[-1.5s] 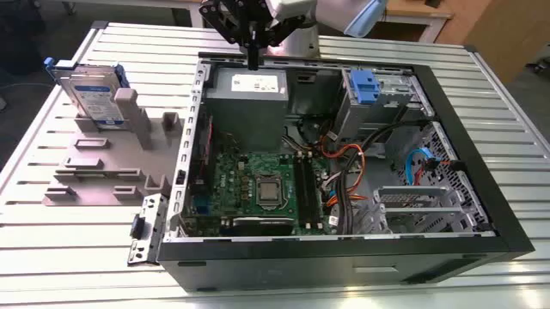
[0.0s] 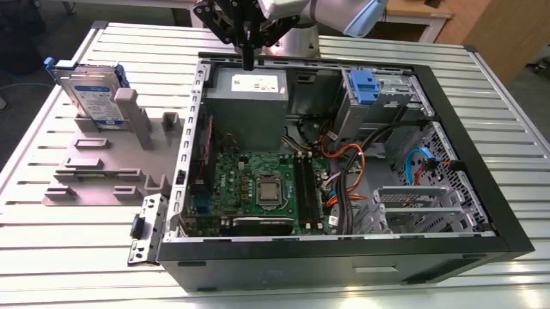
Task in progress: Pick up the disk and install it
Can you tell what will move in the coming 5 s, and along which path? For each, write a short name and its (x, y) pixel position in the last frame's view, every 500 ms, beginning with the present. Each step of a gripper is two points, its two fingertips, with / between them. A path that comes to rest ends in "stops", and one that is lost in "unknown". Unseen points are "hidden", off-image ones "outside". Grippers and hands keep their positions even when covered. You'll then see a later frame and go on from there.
gripper: (251, 67)/(251, 67) (249, 68)/(249, 68) (248, 68)/(247, 68) (247, 69)/(246, 69) (244, 71)/(244, 71) (243, 72)/(242, 72) (242, 73)/(242, 73) (240, 73)/(240, 73) (237, 73)/(236, 73) stops

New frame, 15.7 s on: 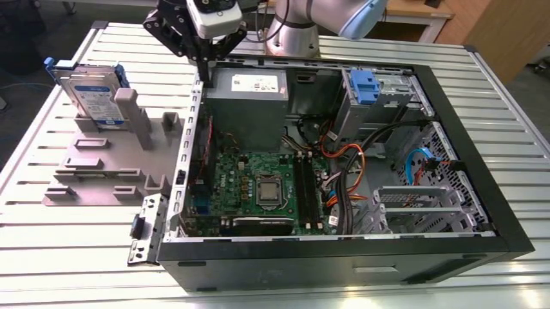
gripper: (209, 78)/(209, 78) (206, 78)/(206, 78) (205, 78)/(204, 77) (202, 77)/(201, 77) (201, 77)/(201, 77) (201, 77)/(200, 77) (199, 77)/(199, 77) (198, 77)/(198, 77) stops

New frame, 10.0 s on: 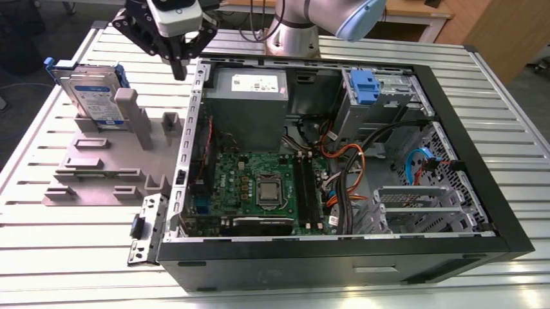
gripper: (185, 77)/(184, 77) (184, 77)/(184, 77) (183, 77)/(183, 77) (182, 77)/(182, 77) (181, 77)/(181, 77) (176, 77)/(176, 77) (172, 77)/(171, 77) (171, 77)/(170, 77) (169, 77)/(168, 77) (164, 77)/(163, 77) (158, 77)/(158, 77)

